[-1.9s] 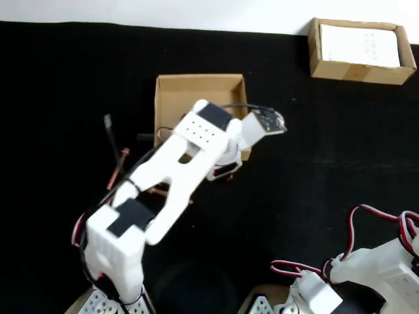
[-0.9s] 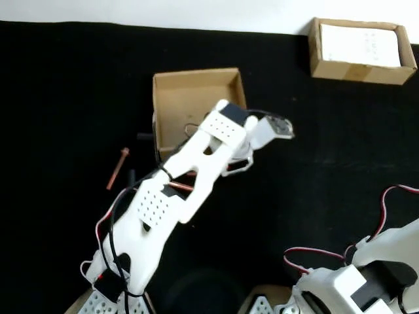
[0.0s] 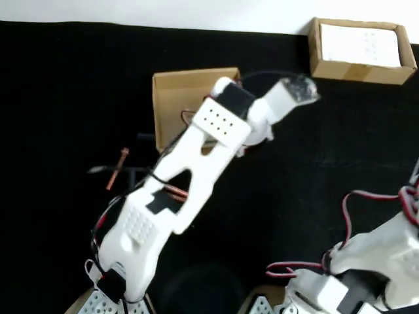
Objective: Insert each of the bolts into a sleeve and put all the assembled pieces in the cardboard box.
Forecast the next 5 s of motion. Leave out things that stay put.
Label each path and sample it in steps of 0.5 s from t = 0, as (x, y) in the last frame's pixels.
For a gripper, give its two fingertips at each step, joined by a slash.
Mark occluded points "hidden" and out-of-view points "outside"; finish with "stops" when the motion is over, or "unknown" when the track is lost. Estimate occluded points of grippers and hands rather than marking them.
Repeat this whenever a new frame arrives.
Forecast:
copper bolt: hidden hidden hidden hidden (216, 118) (240, 94) (251, 97) (252, 101) stops
black sleeve: hidden (335, 118) (292, 114) (257, 120) (249, 140) (249, 140) (249, 140) hidden hidden hidden hidden
left gripper: (232, 137)/(227, 132) (213, 108)/(204, 101) (190, 145)/(180, 137) (208, 144)/(200, 137) (223, 120)/(212, 112) (247, 94)/(236, 87) (259, 99)/(247, 92) (260, 103)/(248, 97) stops
right gripper: outside (324, 116)/(341, 118) (283, 114)/(299, 116) (250, 122)/(265, 118) (242, 141)/(256, 137) stops

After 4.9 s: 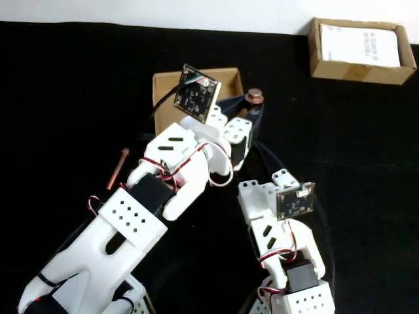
copper bolt: (253, 101) (254, 101) (254, 101) (248, 111) (249, 127) (256, 143) (266, 122) (270, 96) hidden hidden hidden
black sleeve: hidden hidden hidden hidden hidden (255, 147) (266, 127) (269, 101) hidden hidden hidden
left gripper: (261, 103)/(248, 97) (262, 103)/(250, 97) (262, 104)/(250, 97) (256, 114)/(243, 107) (245, 128)/(232, 121) (234, 141)/(221, 133) (170, 136)/(164, 132) (101, 152)/(95, 149) (75, 172)/(69, 170) (72, 182)/(67, 179) (70, 186)/(64, 183)
right gripper: (242, 141)/(256, 139) (242, 141)/(256, 139) (242, 141)/(256, 139) (242, 141)/(256, 139) (244, 143)/(259, 140) (248, 146)/(263, 143) (257, 125)/(273, 124) (243, 99)/(257, 98) (213, 111)/(221, 105) (196, 131)/(203, 121) (173, 136)/(181, 123)

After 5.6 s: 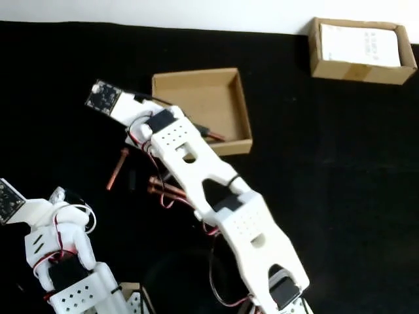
copper bolt: (118, 169) (118, 169) (118, 169) (118, 169) (118, 169) (118, 169) (118, 169) (118, 169) (118, 169) (120, 167) (117, 145)
black sleeve: hidden hidden hidden hidden hidden (240, 124) (301, 152) (319, 166) (320, 163) (320, 162) (321, 153)
left gripper: (67, 191)/(62, 188) (67, 191)/(62, 188) (68, 190)/(62, 187) (74, 190)/(69, 187) (89, 189)/(82, 186) (101, 178)/(79, 183) (115, 159)/(92, 154) (124, 161)/(105, 156) (127, 159)/(110, 154) (127, 155)/(116, 152) (123, 139)/(114, 136)
right gripper: (146, 143)/(155, 125) (145, 142)/(151, 130) (145, 132)/(151, 123) (149, 111)/(156, 103) (184, 82)/(198, 75) (229, 122)/(247, 118) (291, 147)/(310, 147) (311, 162)/(328, 163) (311, 158)/(328, 159) (312, 157)/(329, 158) (313, 148)/(330, 149)

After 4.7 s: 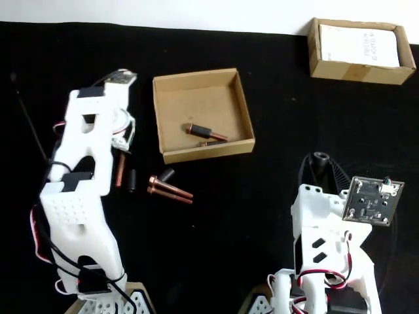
copper bolt: (121, 166) (114, 131) hidden (189, 118) (222, 92) (242, 93) (246, 106) (245, 97) (244, 97) (244, 103) (242, 121)
black sleeve: (320, 162) (322, 147) (278, 143) (244, 140) (242, 139) (242, 140) (242, 140) (242, 140) (242, 139) hidden hidden
left gripper: (127, 153)/(118, 151) (120, 129)/(111, 126) (154, 111)/(142, 107) (196, 103)/(182, 97) (230, 72)/(215, 68) (251, 74)/(237, 69) (256, 86)/(242, 81) (256, 78)/(241, 74) (255, 80)/(241, 76) (254, 89)/(240, 84) (251, 118)/(238, 112)
right gripper: (312, 157)/(329, 158) (314, 141)/(331, 143) (270, 141)/(287, 139) (236, 139)/(251, 136) stops

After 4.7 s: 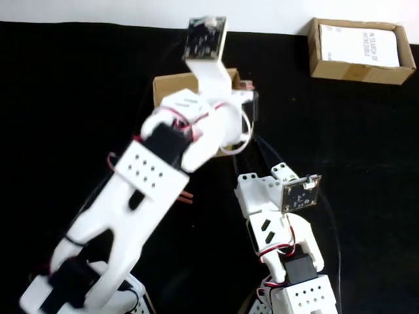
copper bolt: (244, 105) (242, 132) (244, 134) (245, 126) (241, 110) hidden hidden hidden (231, 99) stops
black sleeve: hidden hidden hidden (245, 131) (241, 114) hidden hidden hidden (232, 99) stops
left gripper: (253, 92)/(240, 88) (249, 135)/(236, 129) (242, 146)/(228, 137) (175, 136)/(162, 127) (83, 115)/(75, 113) (71, 160)/(65, 158) (76, 175)/(70, 173) (85, 184)/(79, 181) (95, 194)/(88, 190) (75, 205)/(69, 201) (75, 205)/(69, 201)
right gripper: (238, 138)/(253, 135) (234, 139)/(249, 135) (236, 138)/(251, 135) (236, 125)/(252, 123) (227, 111)/(242, 108) (217, 120)/(227, 116) (209, 127)/(222, 112) (194, 145)/(209, 129) (178, 165)/(192, 152) (161, 170)/(176, 161) (152, 173)/(169, 165)

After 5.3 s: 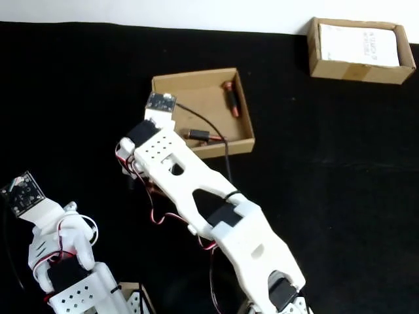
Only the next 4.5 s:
copper bolt: (170, 188) (165, 186) (162, 186) (163, 186) (163, 186) (163, 186) (163, 186) (162, 188) (160, 190) (158, 192)
copper bolt: (170, 195) (170, 195) (168, 198) (168, 199) (168, 199) (168, 199) (168, 199) (167, 202) (166, 206) (164, 211)
left gripper: (75, 205)/(69, 201) (75, 205)/(69, 201) (75, 205)/(69, 201) (67, 179)/(60, 176) (110, 149)/(94, 144) (135, 166)/(117, 156) (147, 178)/(131, 166) (148, 180)/(135, 171) (148, 179)/(137, 173) (148, 177)/(139, 176)
right gripper: (151, 177)/(170, 169) (158, 177)/(167, 171) (156, 167)/(165, 162) (183, 122)/(193, 119) (249, 105)/(261, 105) (263, 135)/(275, 135) (268, 147)/(279, 147) stops

